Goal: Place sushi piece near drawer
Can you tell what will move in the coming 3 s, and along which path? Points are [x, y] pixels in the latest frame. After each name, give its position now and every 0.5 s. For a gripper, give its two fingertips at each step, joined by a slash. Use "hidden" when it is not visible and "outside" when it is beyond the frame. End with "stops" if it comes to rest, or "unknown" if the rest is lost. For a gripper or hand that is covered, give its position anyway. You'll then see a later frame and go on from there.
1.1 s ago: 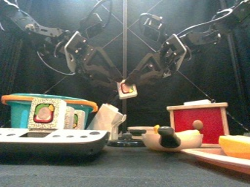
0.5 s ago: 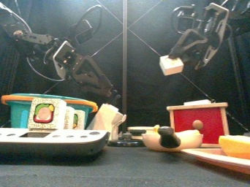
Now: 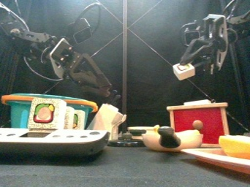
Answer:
white square toy sushi piece: [184, 71] [188, 74] [204, 72] [235, 89] [246, 114] [249, 127] [249, 134]
left gripper: [111, 86]/[108, 95] [106, 91]/[103, 100] [105, 93]/[102, 102] [104, 93]/[102, 102] [107, 87]/[104, 96] [105, 75]/[102, 84] [101, 71]/[98, 81]
right gripper: [182, 64]/[188, 67] [186, 68]/[192, 69] [200, 65]/[209, 66] [230, 81]/[241, 83] [244, 107]/[248, 109] outside [248, 132]/[249, 135]

